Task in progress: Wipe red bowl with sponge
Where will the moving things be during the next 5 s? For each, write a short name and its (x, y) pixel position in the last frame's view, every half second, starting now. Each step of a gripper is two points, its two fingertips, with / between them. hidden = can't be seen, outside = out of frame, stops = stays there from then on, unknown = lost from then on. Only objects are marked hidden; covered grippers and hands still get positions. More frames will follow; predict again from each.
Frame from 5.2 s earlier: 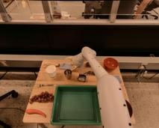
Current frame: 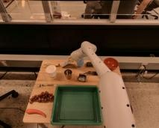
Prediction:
light blue-grey sponge: (67, 64) (67, 63) (67, 63) (67, 62) (67, 62) (67, 61) (68, 60) (73, 59) (82, 58) (92, 59) (99, 63)
robot's right gripper: (68, 61)/(67, 61) (68, 61)/(68, 60) (68, 60)/(67, 59) (67, 59)/(66, 58) (67, 58)/(66, 57) (64, 58)/(63, 57) (65, 56)/(64, 55) (70, 55)/(70, 54) (80, 51)/(78, 49) (91, 55)/(89, 52) (100, 58)/(98, 56)

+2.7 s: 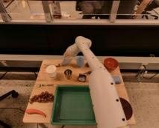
light blue-grey sponge: (67, 61) (69, 60) (75, 59) (86, 57) (95, 62) (102, 64) (107, 65) (109, 64) (111, 63) (111, 64) (112, 64)
robot's right gripper: (64, 57)/(64, 57) (67, 55)/(66, 55) (74, 55)/(72, 53) (85, 51)/(83, 49) (94, 57)/(92, 54) (102, 59)/(100, 56) (107, 60)/(106, 58) (109, 58)/(108, 57) (111, 56)/(111, 55) stops

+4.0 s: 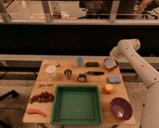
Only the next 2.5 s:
robot's right gripper: (111, 56)/(111, 55) (113, 58)/(112, 56) (112, 57)/(111, 56) (112, 58)/(111, 56) (113, 61)/(108, 53) (111, 63)/(104, 51)

